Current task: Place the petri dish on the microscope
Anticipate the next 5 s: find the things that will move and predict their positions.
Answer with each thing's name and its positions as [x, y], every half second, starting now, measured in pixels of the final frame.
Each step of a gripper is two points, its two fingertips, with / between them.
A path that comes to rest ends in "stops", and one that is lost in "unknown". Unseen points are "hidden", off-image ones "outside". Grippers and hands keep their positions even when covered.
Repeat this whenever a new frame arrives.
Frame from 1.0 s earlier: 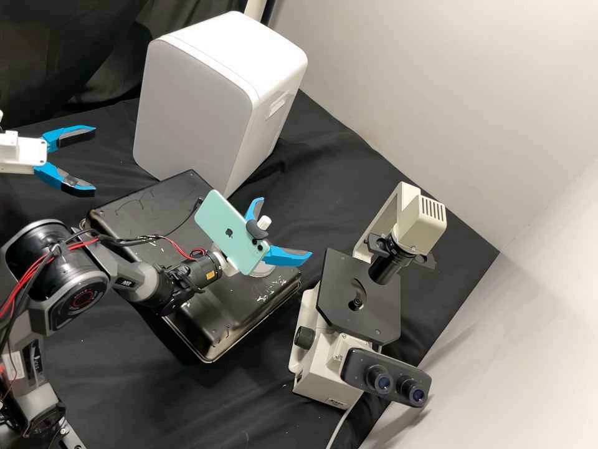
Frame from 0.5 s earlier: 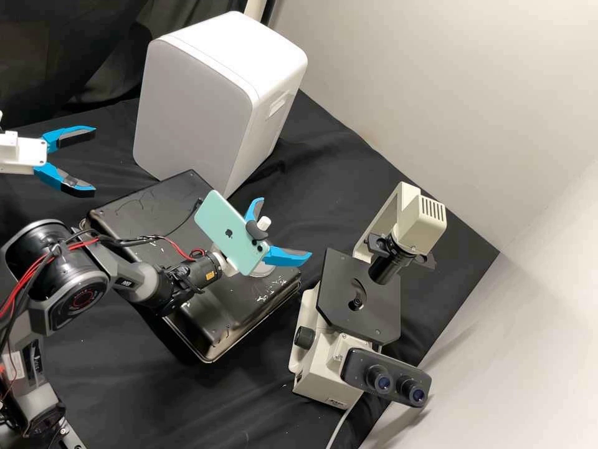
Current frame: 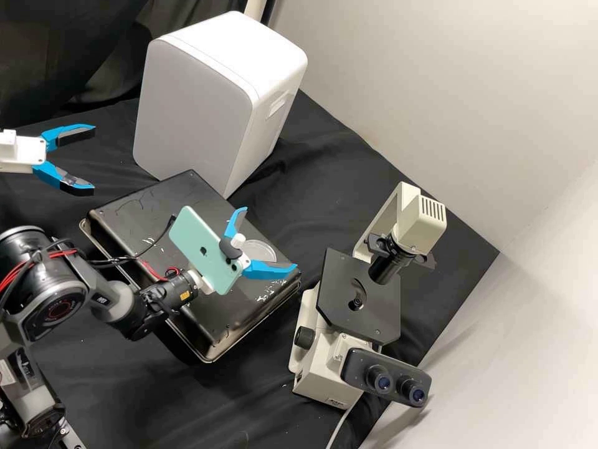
clear round petri dish: [255, 257] [255, 257] [255, 257] [255, 257] [256, 257] [259, 258] [269, 265] [270, 265] [273, 265] [285, 264] [293, 268]
right gripper: [247, 208]/[298, 266] [230, 223]/[281, 279] [227, 234]/[278, 286] [242, 231]/[289, 284] [245, 229]/[291, 281] [250, 231]/[289, 274] [262, 240]/[295, 278] [264, 240]/[296, 278] [268, 240]/[299, 279] [280, 236]/[311, 280] [290, 238]/[320, 284]

